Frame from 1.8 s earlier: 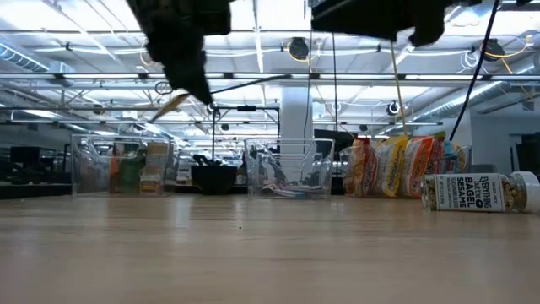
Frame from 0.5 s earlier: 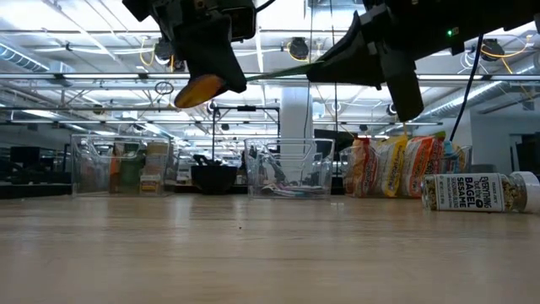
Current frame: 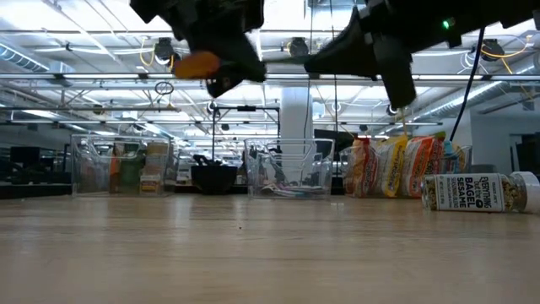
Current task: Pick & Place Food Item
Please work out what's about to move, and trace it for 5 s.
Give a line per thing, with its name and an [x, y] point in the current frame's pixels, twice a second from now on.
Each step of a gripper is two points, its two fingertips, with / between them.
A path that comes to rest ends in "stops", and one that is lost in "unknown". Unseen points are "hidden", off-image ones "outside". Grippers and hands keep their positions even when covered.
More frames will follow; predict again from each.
gold spoon with teal handle: [246, 63] [246, 62] [268, 84] [301, 49] [316, 28] [320, 15] [324, 3] [325, 0] [322, 5] [310, 33] [289, 58]
robot's left gripper: [256, 86]/[256, 81] [292, 36]/[288, 9] outside outside outside [297, 4]/outside outside outside outside [330, 42]/[330, 42] [293, 53]/[293, 53]
robot's right gripper: [306, 69]/[306, 69] [305, 67]/[305, 66] [313, 90]/[313, 90] [327, 79]/[327, 79] [356, 47]/[356, 47] [345, 25]/[345, 25] [346, 16]/[346, 16] [345, 19]/[345, 19] [345, 22]/[345, 23] [343, 27]/[343, 39] [341, 43]/[346, 56]

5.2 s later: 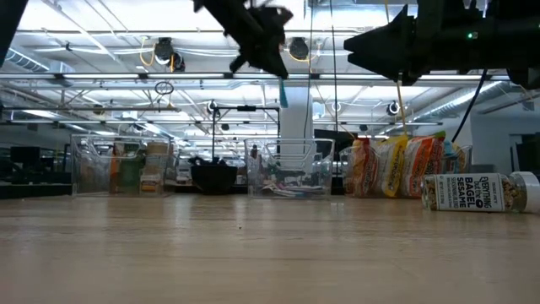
gold spoon with teal handle: [279, 68] [279, 110] [279, 153] [282, 165] [289, 179] [290, 184] stops
robot's left gripper: [287, 75]/[287, 74] [288, 140]/[288, 140] [283, 164]/[284, 163] [281, 164]/[284, 163] [287, 160]/[289, 159] [305, 87]/[307, 85] outside [204, 21]/[202, 17] [157, 15]/[154, 11] [158, 17]/[155, 13] [152, 14]/[148, 9]
robot's right gripper: [341, 45]/[345, 57] [341, 47]/[345, 59] [341, 47]/[345, 59] [341, 47]/[345, 59] [340, 51]/[345, 62] [340, 57]/[345, 66] [341, 70]/[345, 81] [342, 86]/[347, 96] [343, 90]/[347, 99] [345, 85]/[346, 88] [388, 104]/[379, 103]

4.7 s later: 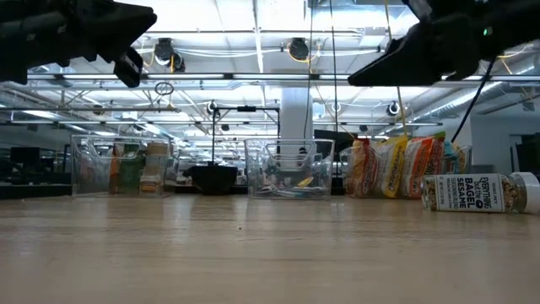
bagel seasoning jar: [482, 193] [482, 193] [482, 193] [483, 193] [483, 193] [452, 173] [365, 78] [341, 89] [338, 89] [337, 92] [333, 82]
robot's left gripper: [156, 17]/[153, 12] [156, 18]/[153, 13] [163, 28]/[160, 23] [163, 28]/[160, 23] [163, 28]/[160, 24] [167, 1]/outside outside [296, 52]/[299, 24] [329, 83]/[337, 53] [322, 94]/[331, 76] [323, 90]/[331, 76]
robot's right gripper: [345, 77]/[344, 78] [439, 131]/[422, 133] [457, 149]/[445, 147] [497, 197]/[481, 193] [513, 210]/[497, 206] [479, 191]/[463, 193] [371, 98]/[359, 109] [344, 107]/[334, 115] [342, 114]/[331, 122] [338, 110]/[329, 118] [339, 106]/[326, 116]

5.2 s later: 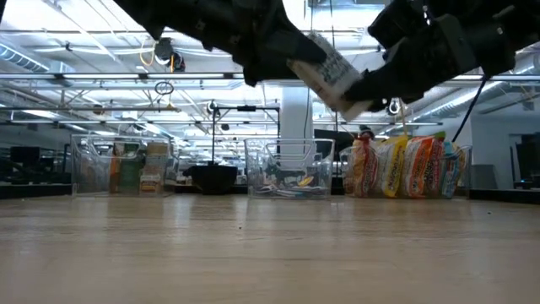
bagel seasoning jar: [331, 75] [302, 28] [317, 3] [329, 6] [331, 4] [332, 1] [330, 8] [311, 50] [309, 54] [312, 47] [315, 32]
robot's left gripper: [318, 78]/[324, 63] [277, 28]/[278, 7] outside [314, 13]/outside [314, 12]/outside [311, 24]/[314, 3] [304, 42]/[307, 24] [305, 73]/[308, 58] [314, 84]/[318, 70] [312, 78]/[316, 64] [317, 63]/[322, 48]
robot's right gripper: [343, 97]/[331, 108] [353, 86]/[343, 98] [334, 68]/[326, 78] [322, 42]/[317, 55] [324, 38]/[321, 44] [330, 12]/[324, 25] [330, 10]/[326, 22] [332, 3]/[327, 15] [332, 1]/[327, 14] [332, 1]/[327, 17] outside/[326, 19]

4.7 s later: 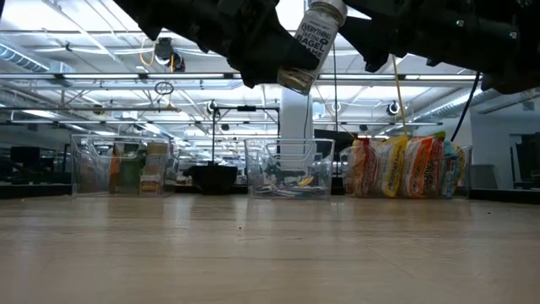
bagel seasoning jar: [313, 44] [317, 23] [320, 6] [321, 4] [321, 4] [319, 11] [317, 13] [317, 32] [318, 26] [318, 26] [315, 31]
robot's left gripper: [313, 76]/[317, 63] [321, 56]/[325, 39] [329, 33]/[333, 12] [331, 30]/[335, 8] [332, 33]/[335, 12] [331, 37]/[338, 1] [325, 40]/[329, 7] [325, 17]/outside [322, 27]/outside [324, 23]/outside [324, 18]/outside
robot's right gripper: outside/[326, 20] outside/[329, 7] outside/[322, 7] outside/[317, 12] outside/[316, 19] [321, 3]/[315, 23] [319, 10]/[314, 30] [319, 32]/[313, 50] [319, 19]/[313, 38] [319, 23]/[313, 41] [319, 25]/[313, 43]

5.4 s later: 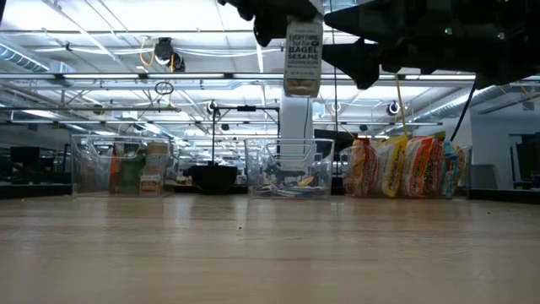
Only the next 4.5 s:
bagel seasoning jar: [304, 46] [243, 32] [176, 66] [120, 101] [120, 137] [122, 151] [123, 161] [124, 167] stops
robot's left gripper: [314, 35]/[314, 16] [259, 27]/[259, 10] [175, 56]/[176, 45] [123, 87]/[135, 84] [123, 123]/[139, 120] [124, 141]/[141, 140] [126, 150]/[143, 149] [120, 149]/[147, 149] [134, 115]/[156, 110] [149, 70]/[151, 47]
robot's right gripper: [320, 19]/[312, 48] [322, 19]/[313, 47] [323, 19]/[314, 46] [323, 16]/[314, 44] [322, 18]/[314, 45] [321, 21]/[314, 47] [321, 21]/[314, 48] [321, 22]/[314, 49] [320, 29]/[314, 53] [364, 19]/[355, 39]

